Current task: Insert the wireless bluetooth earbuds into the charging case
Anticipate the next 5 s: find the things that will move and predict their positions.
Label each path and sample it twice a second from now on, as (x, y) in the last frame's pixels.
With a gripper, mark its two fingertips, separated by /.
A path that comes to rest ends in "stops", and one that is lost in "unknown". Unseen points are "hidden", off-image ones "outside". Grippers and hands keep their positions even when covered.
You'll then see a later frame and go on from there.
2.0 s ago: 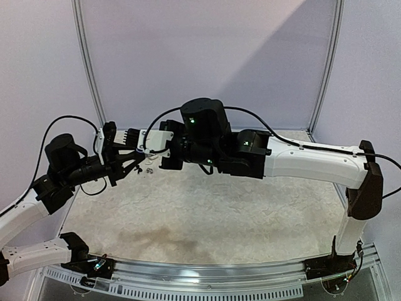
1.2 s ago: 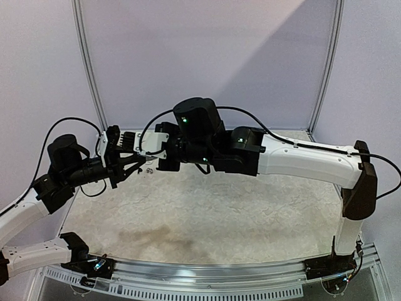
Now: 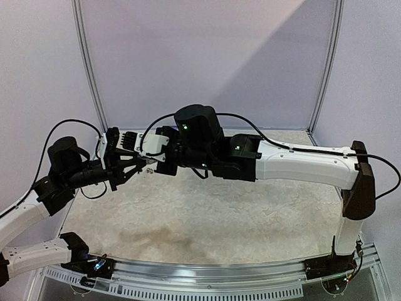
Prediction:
purple charging case: (149, 152) (148, 147) (148, 147) (148, 147) (148, 146) (148, 147) (147, 148) (147, 148) (147, 147) (147, 145) (151, 134)
metallic purple clip earbud: hidden hidden hidden hidden hidden hidden hidden (142, 150) (142, 149) (142, 147) (145, 136)
robot's left gripper: (143, 156)/(145, 162) (142, 152)/(144, 157) (142, 151)/(145, 155) (142, 152)/(145, 156) (142, 151)/(144, 156) (141, 150)/(144, 155) (142, 151)/(145, 157) (142, 152)/(145, 158) (142, 151)/(145, 157) (141, 150)/(144, 155) (143, 136)/(144, 141)
robot's right gripper: (140, 151)/(140, 150) (141, 143)/(142, 143) (143, 143)/(143, 142) (143, 147)/(145, 141) (146, 148)/(149, 140) (147, 153)/(149, 145) (143, 154)/(143, 150) (143, 148)/(143, 146) (145, 151)/(145, 150) (147, 153)/(149, 147) (171, 135)/(177, 117)

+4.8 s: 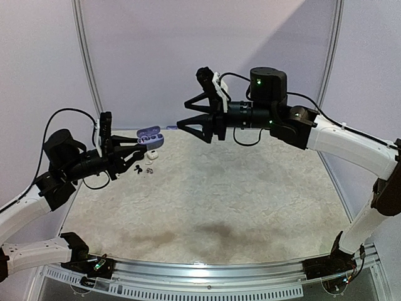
purple charging case: (150, 138) (151, 127) (152, 127) (152, 127) (152, 128) (165, 127) (182, 125) (199, 122) (200, 126) stops
metallic purple clip earbud: (145, 139) (144, 128) (145, 129) (145, 129) (146, 130) (159, 128) (177, 125) (194, 122) (195, 125) stops
robot's left gripper: (143, 142)/(145, 147) (144, 131)/(145, 136) (146, 132)/(146, 137) (146, 132)/(146, 137) (146, 133)/(146, 139) (142, 127)/(150, 148) (138, 141)/(152, 159) (143, 153)/(159, 164) (144, 165)/(155, 171) (147, 167)/(155, 172) (146, 169)/(154, 173)
robot's right gripper: (177, 127)/(184, 107) (163, 143)/(165, 131) (157, 144)/(158, 135) (157, 143)/(158, 134) (157, 139)/(157, 133) (160, 137)/(162, 132) (186, 128)/(190, 125) (199, 129)/(205, 125) (200, 133)/(205, 129) stops

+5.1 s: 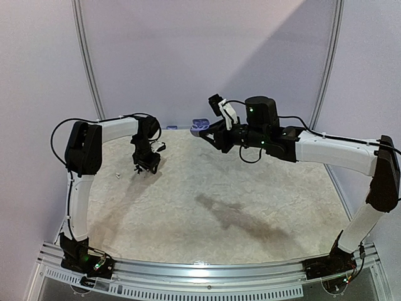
purple charging case: (200, 127) (205, 127) (209, 126) (216, 126) (203, 122) (190, 118) (177, 114) (166, 122) (155, 130) (154, 133) (154, 134)
metallic purple clip earbud: (195, 127) (200, 126) (205, 126) (212, 125) (198, 122) (184, 118) (170, 114) (159, 123) (149, 132) (147, 135) (148, 137)
metallic purple clip earbud: (150, 171) (162, 180) (174, 190) (187, 200) (189, 202) (191, 203) stops
robot's left gripper: (146, 169)/(154, 173) (147, 172)/(152, 174) (157, 183)/(162, 186) (186, 201)/(191, 205) (190, 200)/(199, 210) (149, 148)/(155, 162) (148, 139)/(150, 157) (145, 134)/(145, 151) (150, 139)/(150, 151) (150, 138)/(150, 149) (150, 138)/(150, 148)
robot's right gripper: (201, 134)/(205, 130) (201, 134)/(206, 130) (201, 134)/(206, 130) (218, 133)/(224, 129) (229, 134)/(234, 129) (213, 126)/(217, 121) (179, 124)/(179, 116) (161, 137)/(160, 129) (159, 141)/(158, 132) (159, 142)/(158, 134) (159, 145)/(158, 137)

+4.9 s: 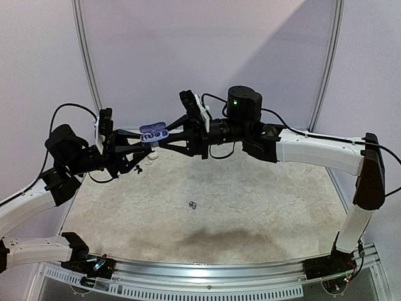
purple charging case: (154, 134) (154, 135) (151, 130) (143, 131) (142, 134) (143, 135) (143, 135) (143, 136) (143, 137) stops
metallic purple clip earbud: (148, 137) (147, 137) (145, 132) (137, 134) (137, 136) (137, 137) (138, 138) (138, 138) (138, 139) stops
metallic purple clip earbud: (192, 205) (192, 205) (192, 205) (192, 205) (192, 205) (192, 205) (192, 206) (190, 211) (189, 214) (189, 212) (189, 195)
robot's left gripper: (150, 138)/(150, 148) (150, 139)/(151, 146) (147, 134)/(148, 140) (138, 137)/(140, 142) (138, 139)/(141, 144) (138, 140)/(141, 145) (138, 140)/(141, 145) (138, 140)/(141, 145) (138, 141)/(141, 146) stops
robot's right gripper: (159, 144)/(159, 136) (159, 145)/(158, 137) (161, 141)/(162, 129) (183, 157)/(189, 154) (194, 195)/(199, 192) (194, 201)/(199, 198) (192, 204)/(196, 201) (191, 208)/(193, 207) (190, 211)/(190, 211) (190, 212)/(190, 211) (190, 193)/(191, 192)

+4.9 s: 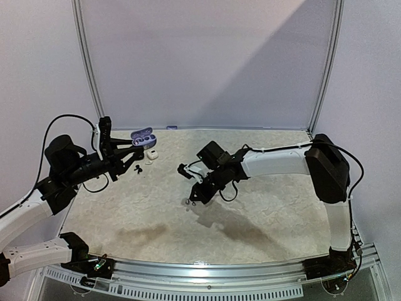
purple charging case: (143, 139) (145, 142) (147, 145) (148, 146) (148, 147) (149, 147) (149, 147) (148, 152) (151, 160) stops
metallic purple clip earbud: (138, 141) (140, 144) (141, 147) (142, 148) (142, 149) (143, 148) (143, 148) (142, 154) (145, 162) stops
metallic purple clip earbud: (190, 203) (182, 163) (165, 136) (159, 139) (155, 143) (153, 144) (152, 138) (181, 115) hidden (251, 211) (248, 211)
robot's left gripper: (139, 142)/(142, 148) (139, 146)/(143, 151) (142, 148)/(144, 155) (143, 149)/(145, 156) (143, 149)/(145, 156) (143, 149)/(146, 156) (143, 149)/(145, 156) (142, 151)/(144, 160) (146, 161)/(147, 170) stops
robot's right gripper: (191, 199)/(191, 199) (188, 161)/(188, 160) (166, 132)/(166, 132) (157, 132)/(157, 131) (155, 141)/(156, 140) (155, 141)/(155, 141) (154, 137)/(154, 137) (177, 104)/(177, 104) (236, 146)/(237, 146) (253, 205)/(254, 205) (250, 210)/(250, 209)

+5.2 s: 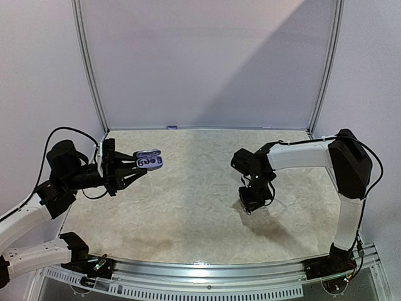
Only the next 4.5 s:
metallic purple clip earbud: (247, 211) (247, 211) (247, 211) (244, 212) (235, 218) (226, 220) (219, 221) stops
robot's right gripper: (249, 210)/(251, 209) (253, 200)/(255, 200) (255, 206)/(255, 206) (248, 210)/(248, 210) (241, 220)/(241, 220) (227, 227)/(227, 227) (222, 220)/(223, 220) (217, 210)/(219, 201) (218, 221)/(217, 213) (218, 220)/(217, 215)

